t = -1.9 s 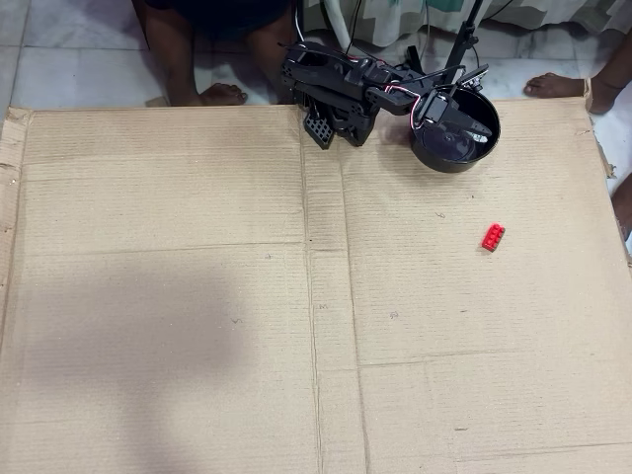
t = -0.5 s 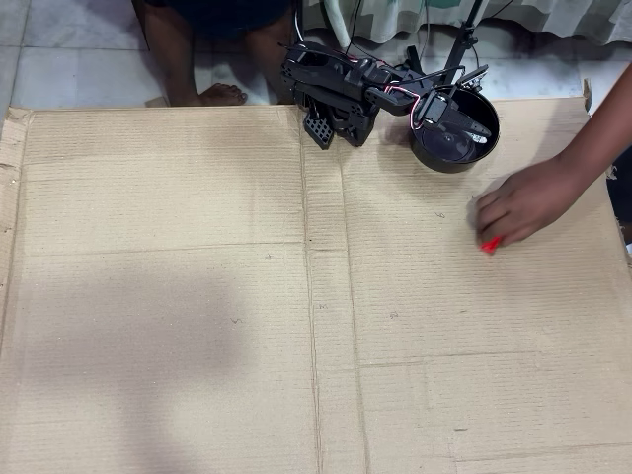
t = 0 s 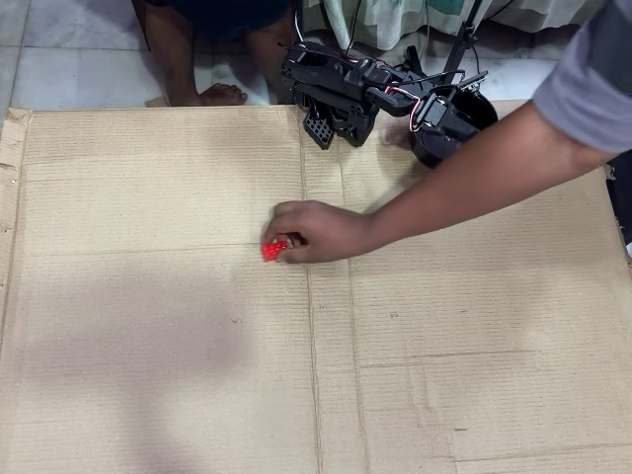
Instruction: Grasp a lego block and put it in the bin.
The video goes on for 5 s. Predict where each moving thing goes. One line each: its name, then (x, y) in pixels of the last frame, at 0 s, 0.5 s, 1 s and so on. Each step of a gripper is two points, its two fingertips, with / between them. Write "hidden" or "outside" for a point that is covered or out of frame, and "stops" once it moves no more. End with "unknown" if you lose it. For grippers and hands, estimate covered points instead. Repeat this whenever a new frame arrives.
red lego block: (274, 249) (270, 252) (270, 253) (270, 253) (270, 253) (270, 253) (270, 253) (269, 253) (266, 251) (263, 250) (256, 242)
gripper: (480, 147)/(490, 145) (480, 147)/(488, 143) (462, 171)/(464, 167) (407, 208)/(396, 202) (369, 236)/(350, 236) (323, 227)/(303, 246) (285, 226)/(277, 255) (271, 209)/(261, 242) (286, 219)/(279, 255) (278, 252)/(274, 288) (266, 230)/(255, 266)

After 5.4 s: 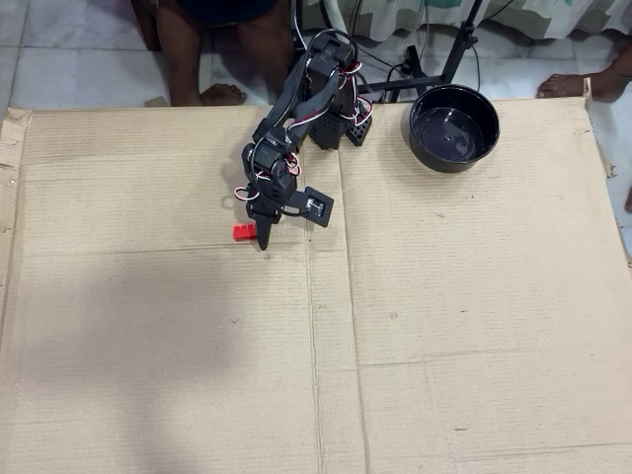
red lego block: (248, 232) (248, 232) (248, 232) (247, 235) (247, 238) (246, 241) (289, 240) (347, 211) (406, 176) (458, 141) (466, 121)
gripper: (276, 213)/(265, 250) (256, 232)/(243, 265) (260, 215)/(245, 249) (254, 229)/(239, 262) (246, 234)/(240, 246) (236, 242)/(236, 242) (275, 239)/(275, 239) (351, 219)/(351, 219) (413, 184)/(413, 184) (456, 145)/(456, 145) (463, 125)/(463, 125)

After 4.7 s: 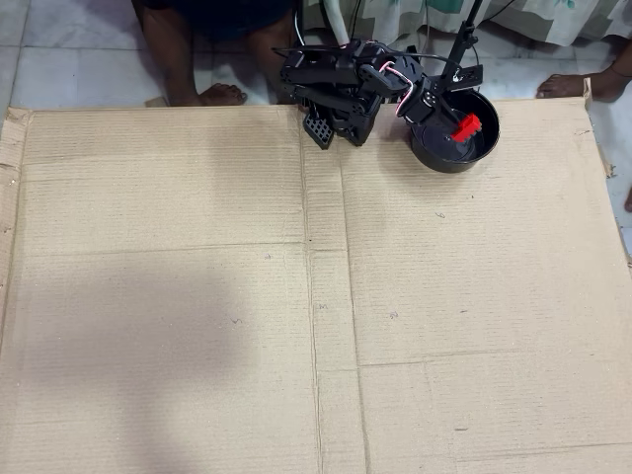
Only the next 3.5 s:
red lego block: (466, 128) (466, 116) (463, 135) stops
gripper: (463, 133)/(463, 133) (464, 116)/(464, 117) (463, 125)/(452, 160) (403, 201)/(367, 217) (357, 218)/(316, 219) (340, 218)/(340, 218) (338, 214)/(338, 214) (346, 213)/(346, 213)

